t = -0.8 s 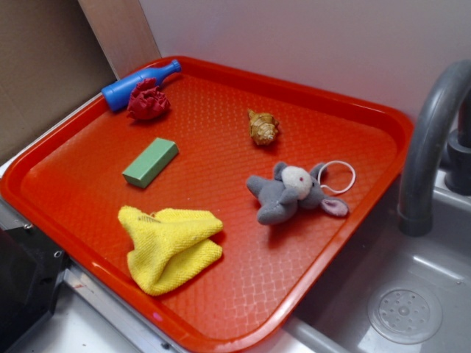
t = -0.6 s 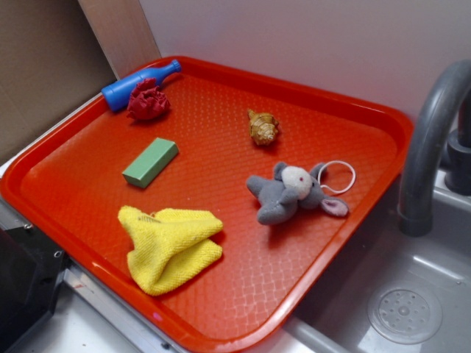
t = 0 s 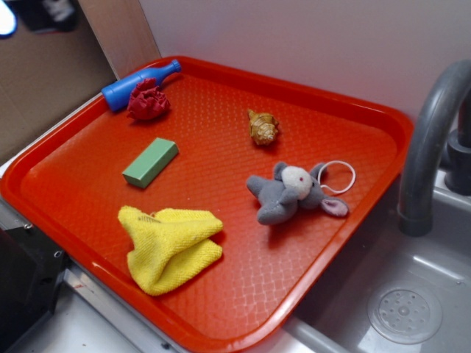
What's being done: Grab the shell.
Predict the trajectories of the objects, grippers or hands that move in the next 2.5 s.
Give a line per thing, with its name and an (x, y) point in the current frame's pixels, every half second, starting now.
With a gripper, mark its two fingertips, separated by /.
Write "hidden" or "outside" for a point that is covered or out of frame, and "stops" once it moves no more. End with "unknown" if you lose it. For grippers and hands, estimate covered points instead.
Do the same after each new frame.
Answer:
brown spiral seashell: (263, 127) (263, 127) (262, 127) (261, 127) (249, 130) (196, 85)
robot's right gripper: (23, 41)/(70, 38) (143, 64)/(205, 53) (222, 113)/(281, 109) (248, 133)/(300, 129) (258, 142)/(295, 141) (207, 86)/(236, 105)

